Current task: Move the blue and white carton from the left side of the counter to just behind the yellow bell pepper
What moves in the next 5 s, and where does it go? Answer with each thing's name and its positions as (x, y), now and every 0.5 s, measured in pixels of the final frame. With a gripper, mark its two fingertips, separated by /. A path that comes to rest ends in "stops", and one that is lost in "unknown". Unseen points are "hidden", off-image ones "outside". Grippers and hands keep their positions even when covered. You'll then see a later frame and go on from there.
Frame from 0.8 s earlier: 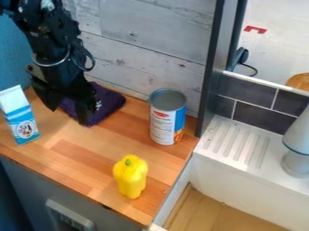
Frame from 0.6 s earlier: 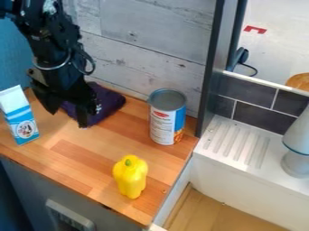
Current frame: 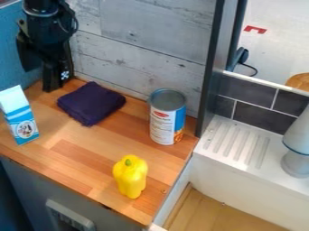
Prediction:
blue and white carton: (19, 115) (19, 115) (19, 115) (19, 115) (18, 115) (22, 111) (28, 105) (43, 102) (87, 109) (103, 120) (119, 132)
black robot gripper: (47, 91)/(27, 71) (22, 77)/(5, 61) (21, 83)/(5, 68) (23, 89)/(11, 76) (22, 97)/(14, 84) (26, 102)/(19, 89) (32, 100)/(28, 88) (46, 100)/(43, 89) (89, 109)/(88, 98) (105, 122)/(105, 111) (122, 136)/(122, 123)

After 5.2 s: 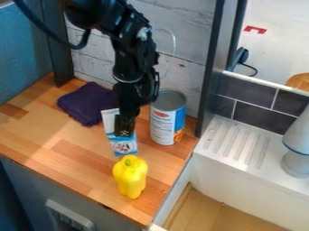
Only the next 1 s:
blue and white carton: (120, 133) (124, 135) (126, 136)
black robot gripper: (124, 136)/(124, 125) (126, 137)/(128, 121) (115, 120)/(116, 103)

